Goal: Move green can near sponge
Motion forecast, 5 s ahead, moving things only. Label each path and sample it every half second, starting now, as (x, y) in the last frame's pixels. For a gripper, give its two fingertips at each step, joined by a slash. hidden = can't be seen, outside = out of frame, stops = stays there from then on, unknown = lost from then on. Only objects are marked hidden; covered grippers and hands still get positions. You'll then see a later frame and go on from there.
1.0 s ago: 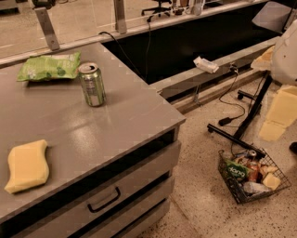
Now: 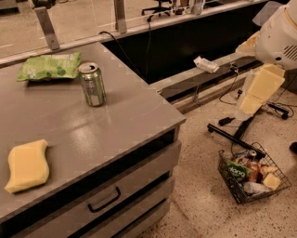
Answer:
robot gripper with yellow fingers: (239, 118)/(236, 51) (215, 99)/(216, 40) (196, 92)/(199, 36) (180, 90)/(184, 36) (164, 88)/(168, 35) (139, 90)/(142, 38) (121, 93)/(122, 44) (106, 95)/(106, 51) (90, 98)/(89, 58) (86, 94)/(86, 62) (82, 91)/(84, 66)

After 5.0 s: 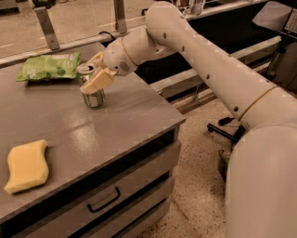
green soda can: (90, 86) (82, 88) (70, 94) (60, 100) (54, 106) (51, 110) stops
robot gripper with yellow fingers: (82, 91)/(84, 66) (74, 94)/(75, 68) (64, 102)/(60, 72) (56, 110)/(47, 78) (51, 116)/(39, 84) (49, 119)/(36, 87) (48, 119)/(35, 89) (53, 120)/(33, 87) (70, 125)/(28, 79) (74, 123)/(33, 75) (82, 117)/(43, 66)

